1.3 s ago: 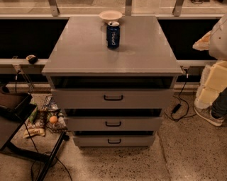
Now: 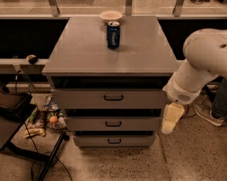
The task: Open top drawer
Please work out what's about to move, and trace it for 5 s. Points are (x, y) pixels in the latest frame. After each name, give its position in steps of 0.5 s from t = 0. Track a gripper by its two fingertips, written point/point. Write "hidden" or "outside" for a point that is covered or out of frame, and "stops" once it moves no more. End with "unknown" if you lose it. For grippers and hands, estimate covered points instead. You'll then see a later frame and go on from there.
gray drawer with black handle: (113, 78) (113, 78) (113, 78) (113, 79) (113, 79) (113, 81) (113, 85) (113, 87) (113, 90) (113, 95) (113, 98)
white robot gripper with yellow fingers: (166, 132)/(164, 89) (157, 129)/(155, 92) (151, 125)/(149, 93) (149, 120)/(146, 94) (148, 116)/(146, 97) (148, 109)/(147, 100) (148, 113)/(148, 99) (149, 120)/(148, 95) (150, 123)/(149, 105) (152, 127)/(152, 119) (153, 129)/(153, 125)

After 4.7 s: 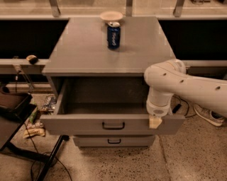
gray drawer with black handle: (113, 97) (113, 98) (113, 100) (113, 102) (114, 106) (113, 108) (113, 111) (113, 114) (113, 118) (113, 120) (113, 120)
white robot gripper with yellow fingers: (153, 128)/(153, 124) (153, 130)/(153, 125) (153, 132)/(153, 126) (155, 135)/(154, 130) (159, 142)/(159, 138) (160, 145)/(159, 141) (162, 149)/(161, 145) (165, 154)/(164, 150) (168, 161)/(167, 156) (170, 163)/(169, 159) (170, 164)/(169, 159)

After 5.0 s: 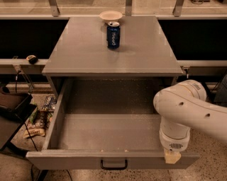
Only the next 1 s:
white robot gripper with yellow fingers: (170, 164)/(169, 159) (174, 167)/(171, 154) (187, 174)/(178, 136)

